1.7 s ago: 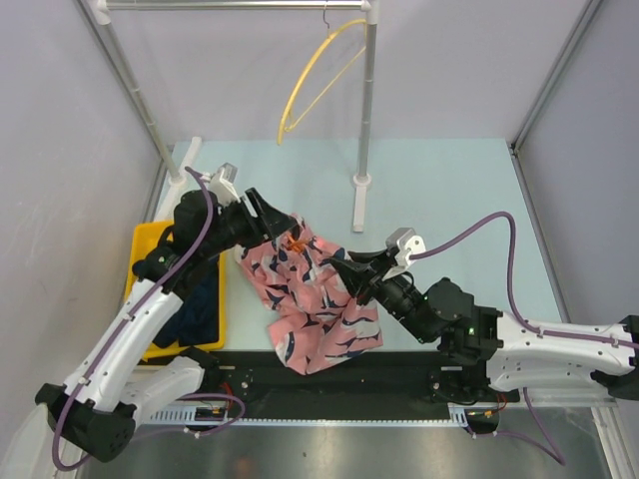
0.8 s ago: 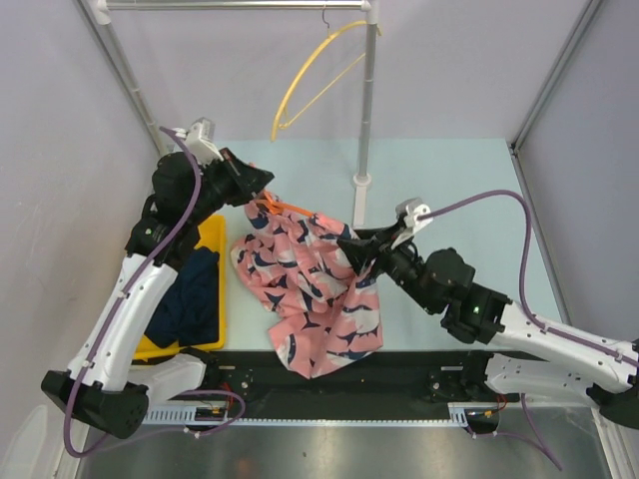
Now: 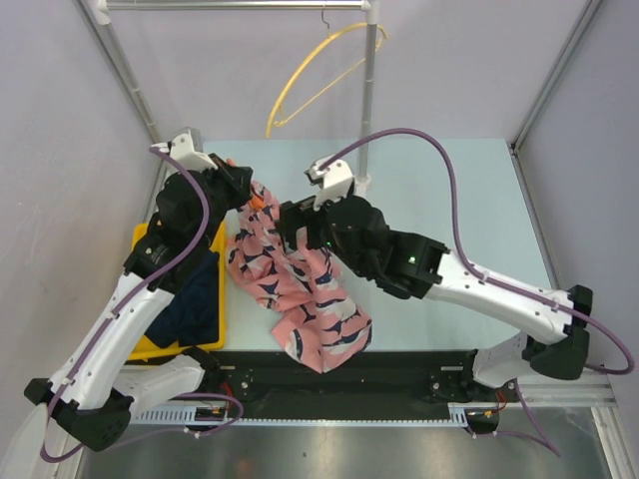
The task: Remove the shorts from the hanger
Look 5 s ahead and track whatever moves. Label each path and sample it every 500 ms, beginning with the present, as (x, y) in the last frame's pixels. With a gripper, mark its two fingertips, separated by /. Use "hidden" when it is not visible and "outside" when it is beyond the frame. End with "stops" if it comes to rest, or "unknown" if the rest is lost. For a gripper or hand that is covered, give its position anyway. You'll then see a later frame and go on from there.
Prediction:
pink patterned shorts: (297, 282) (295, 283) (294, 283) (294, 285) (298, 291) (302, 291) (306, 289) (309, 288) (312, 288) (316, 288) (318, 286)
orange plastic hanger: (266, 214) (263, 215) (261, 216) (261, 218) (262, 224) (261, 222) (263, 227) (248, 238) (235, 245) (234, 249) (228, 253)
robot's left gripper: (247, 169)/(247, 169) (243, 175)/(243, 175) (244, 179)/(244, 179) (244, 182)/(244, 182) (228, 174)/(228, 174) (226, 176)/(226, 176) (235, 187)/(235, 187) (211, 181)/(211, 181) (206, 193)/(206, 193) (215, 196)/(215, 196) (207, 201)/(207, 201)
robot's right gripper: (277, 222)/(316, 204) (262, 223)/(285, 211) (259, 218)/(275, 209) (267, 209)/(267, 209) (294, 264)/(294, 264) (328, 285)/(328, 285) (317, 237)/(317, 237) (297, 214)/(313, 213) (303, 244)/(336, 238) (248, 315)/(269, 297) (220, 326)/(235, 311)

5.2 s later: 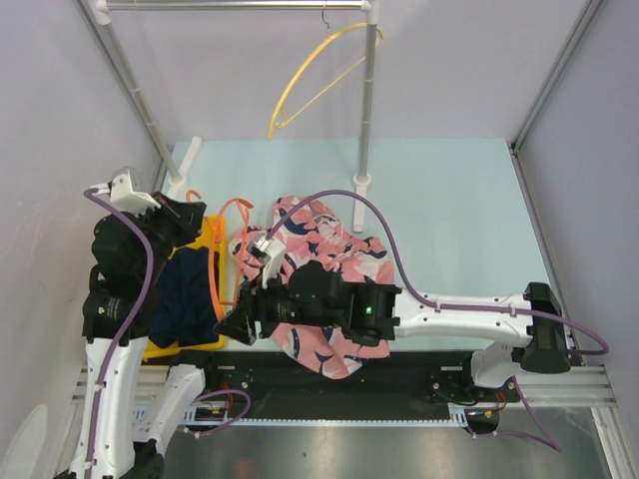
orange plastic hanger: (225, 255) (220, 257) (216, 260) (214, 256) (197, 240) (190, 207) (206, 136) (249, 77) (259, 68) (267, 63) (272, 67)
robot's left gripper: (202, 203)/(202, 203) (193, 207)/(193, 207) (190, 209)/(190, 209) (187, 209)/(187, 209) (177, 207)/(182, 204) (106, 219)/(140, 192) (102, 250)/(136, 219) (141, 262)/(174, 238) (165, 259)/(197, 239) (236, 279)/(264, 268) (273, 316)/(301, 310)
robot's right gripper: (215, 328)/(229, 315) (213, 331)/(225, 318) (213, 331)/(227, 316) (208, 325)/(208, 325) (200, 326)/(200, 326) (189, 300)/(189, 300) (184, 220)/(184, 220) (202, 124)/(202, 124) (214, 115)/(214, 115) (210, 125)/(227, 125) (235, 155)/(268, 157)

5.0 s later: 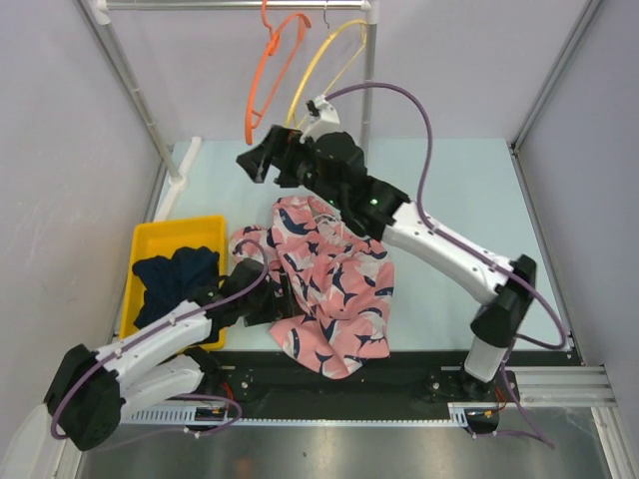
pink patterned shorts: (318, 286) (326, 282) (313, 266) (232, 256) (174, 264) (167, 272) (198, 276) (196, 277) (182, 277) (187, 280) (193, 284)
robot's left gripper: (272, 318)/(301, 311) (305, 291)/(332, 284) (314, 244)/(314, 244) (210, 204)/(210, 204) (131, 201)/(131, 201) (159, 214)/(159, 214) (216, 231)/(216, 231) (210, 236)/(210, 236) (201, 231)/(201, 231) (214, 240)/(214, 240) (229, 248)/(229, 248)
robot's right gripper: (240, 159)/(273, 161) (288, 186)/(319, 185) (344, 205)/(377, 204) (347, 220)/(382, 220) (342, 223)/(377, 223) (337, 224)/(372, 224) (317, 237)/(352, 234) (246, 305)/(266, 293) (195, 295)/(200, 292) (191, 305)/(195, 304) (212, 306)/(220, 304)

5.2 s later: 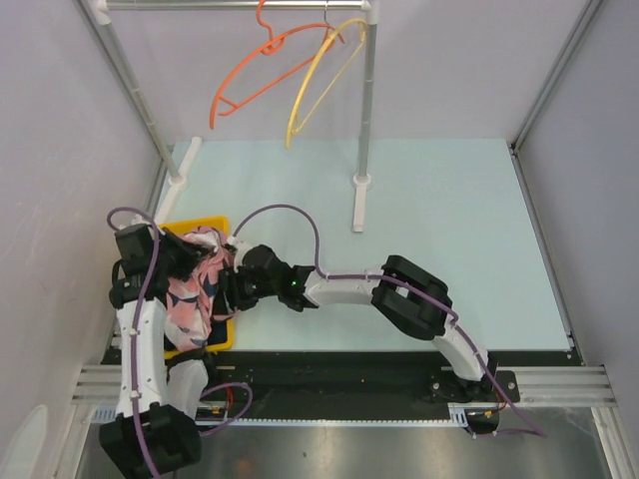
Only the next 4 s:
pink patterned shorts: (192, 285) (190, 289) (190, 291) (191, 289) (188, 292) (182, 295) stops
robot's left gripper: (207, 251)/(207, 251) (192, 272)/(192, 272) (184, 285)/(189, 267) (166, 268)/(181, 240) (219, 237)/(219, 237) (204, 268)/(204, 268) (199, 247)/(224, 227) (274, 259)/(304, 253) (319, 311)/(341, 322)
robot's right gripper: (210, 313)/(223, 308) (227, 324)/(251, 312) (238, 305)/(264, 292) (245, 307)/(272, 294) (251, 305)/(278, 291) (261, 310)/(288, 296) (262, 306)/(289, 294) (308, 273)/(341, 272) (385, 284)/(407, 294)

